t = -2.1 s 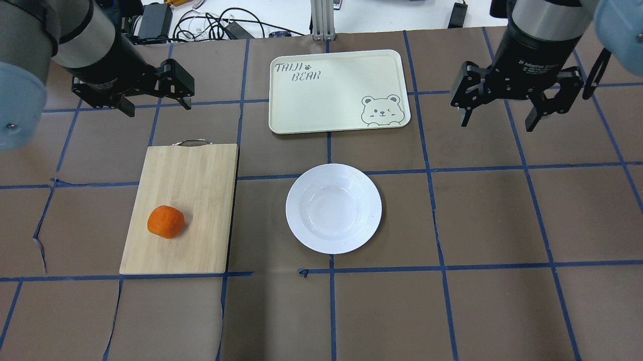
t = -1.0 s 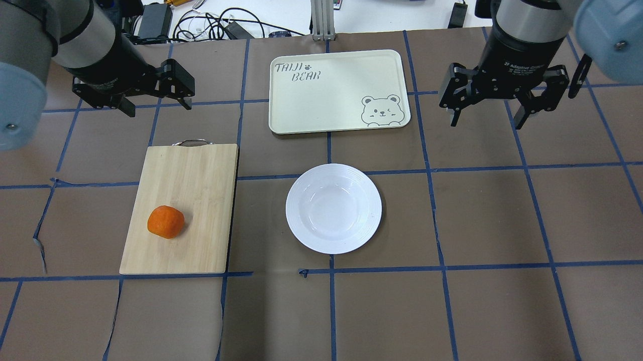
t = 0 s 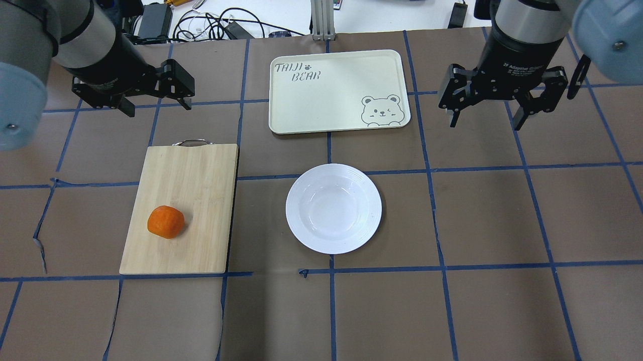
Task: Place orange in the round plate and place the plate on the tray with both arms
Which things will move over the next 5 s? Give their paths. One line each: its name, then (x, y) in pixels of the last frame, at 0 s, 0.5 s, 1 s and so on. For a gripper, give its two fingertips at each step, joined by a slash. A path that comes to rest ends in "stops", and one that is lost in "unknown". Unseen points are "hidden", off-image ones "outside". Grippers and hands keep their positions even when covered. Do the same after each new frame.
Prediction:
orange: (166, 222) (166, 222) (166, 222) (166, 222) (166, 222) (166, 222) (166, 222) (188, 218) (242, 209) (295, 199) (337, 199)
robot's left gripper: (135, 113)/(187, 106) (135, 113)/(187, 106) (135, 113)/(187, 106) (136, 127)/(187, 120) (138, 187)/(183, 181) (141, 218)/(182, 218) (145, 218)/(181, 222) (162, 212)/(189, 213) (227, 188)/(256, 182) (300, 201)/(326, 189) (322, 209)/(351, 197)

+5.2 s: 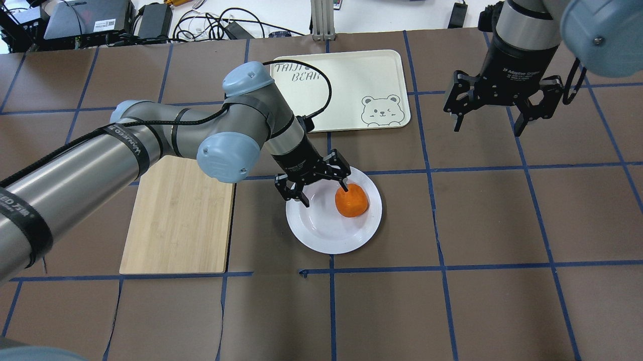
orange: (352, 201) (337, 204) (346, 203) (346, 204) (346, 204) (346, 204) (346, 204) (339, 192) (328, 190) (318, 190) (312, 170)
white round plate: (334, 209) (334, 209) (334, 209) (334, 209) (334, 209) (334, 209) (334, 209) (330, 197) (332, 189) (334, 181) (331, 166)
robot's left gripper: (313, 201)/(349, 187) (249, 150)/(292, 138) (195, 107)/(247, 103) (158, 99)/(210, 96) (142, 99)/(195, 95) (141, 101)/(194, 98) (141, 105)/(194, 102) (142, 115)/(195, 112) stops
robot's right gripper: (459, 128)/(513, 133) (453, 129)/(505, 134) (410, 126)/(452, 134) (381, 150)/(414, 156) (362, 170)/(392, 173) (350, 179)/(377, 179) (350, 182)/(374, 182) (355, 184)/(367, 184) (355, 176)/(366, 176) (354, 148)/(357, 148) (351, 133)/(354, 133)

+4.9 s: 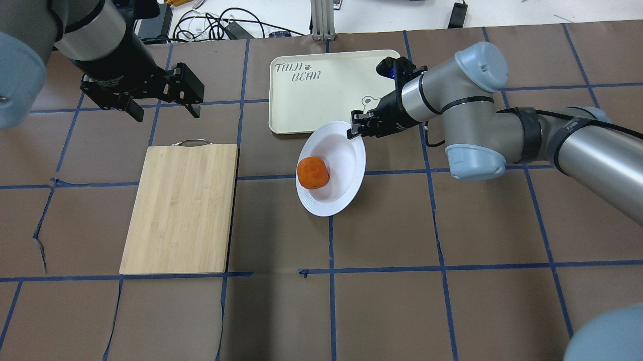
orange: (312, 172) (311, 151) (312, 125) (314, 97) (315, 76) (314, 84) (312, 88) (317, 89) stops
white round plate: (331, 168) (331, 150) (332, 125) (332, 98) (332, 78) (330, 87) (329, 92) stops
robot's right gripper: (350, 135)/(353, 135) (357, 118)/(360, 119) (366, 76)/(368, 78) (364, 49)/(365, 51) (360, 57)/(362, 59) (359, 65)/(360, 66) (356, 71)/(357, 73) (362, 55)/(376, 68) (381, 43)/(407, 58) (418, 58)/(458, 68) (446, 73)/(496, 78)

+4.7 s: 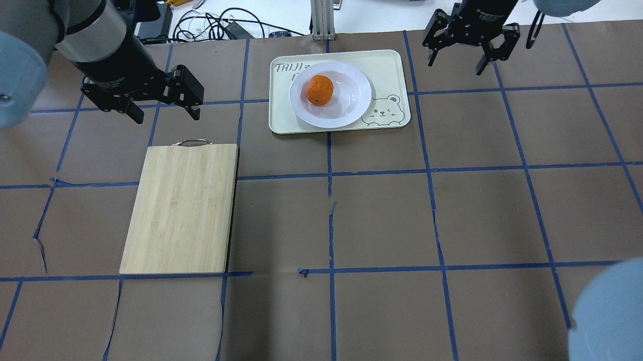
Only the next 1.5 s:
robot's right gripper: (432, 64)/(476, 72) (442, 77)/(495, 81) (436, 85)/(489, 85) (439, 89)/(493, 88)

